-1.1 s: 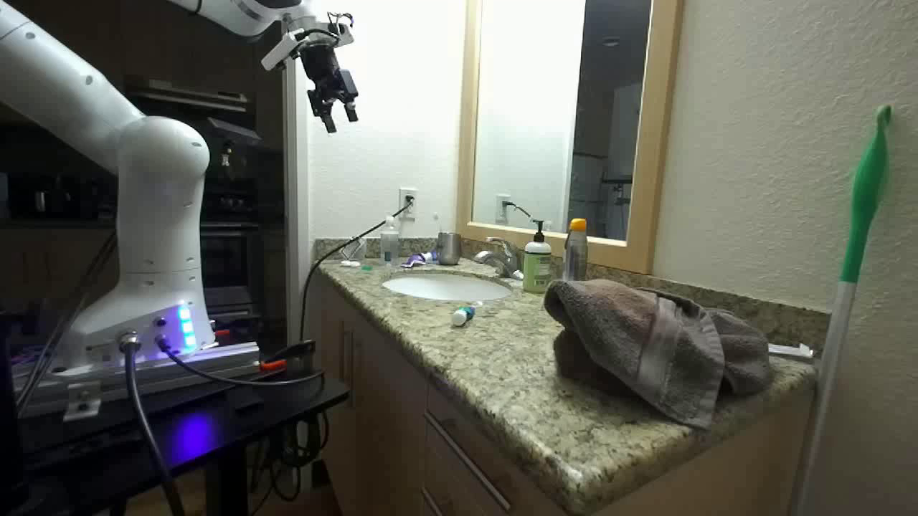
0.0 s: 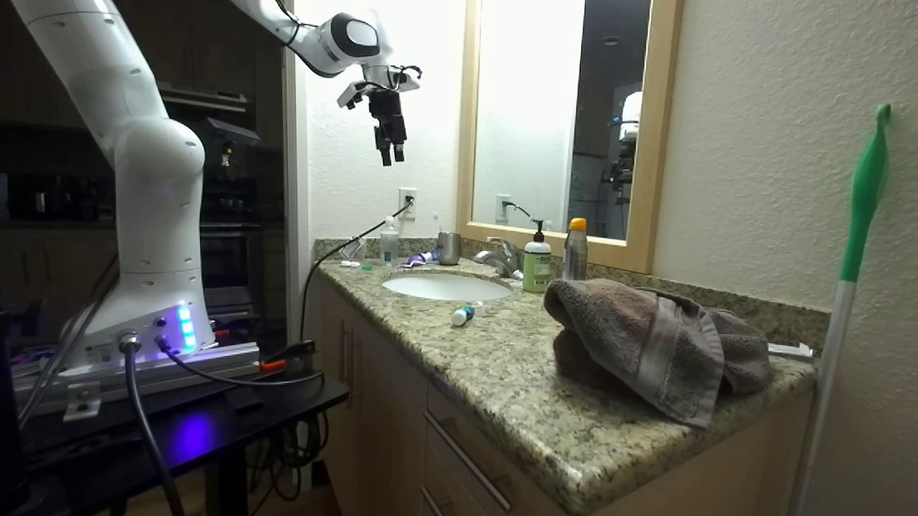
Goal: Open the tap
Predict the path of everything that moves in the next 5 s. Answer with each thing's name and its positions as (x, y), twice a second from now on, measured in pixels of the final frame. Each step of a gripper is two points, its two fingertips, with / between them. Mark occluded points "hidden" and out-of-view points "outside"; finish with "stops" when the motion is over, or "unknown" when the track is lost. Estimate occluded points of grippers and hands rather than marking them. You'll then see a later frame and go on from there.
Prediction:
black two-finger gripper: (387, 165)/(400, 161) (406, 176)/(419, 172) (436, 179)/(446, 176) (439, 191)/(450, 189) (442, 203)/(455, 201) (445, 214)/(460, 213) (453, 223)/(470, 222) (462, 231)/(482, 231) (483, 235)/(502, 238) (489, 240)/(507, 242) (490, 243)/(501, 246)

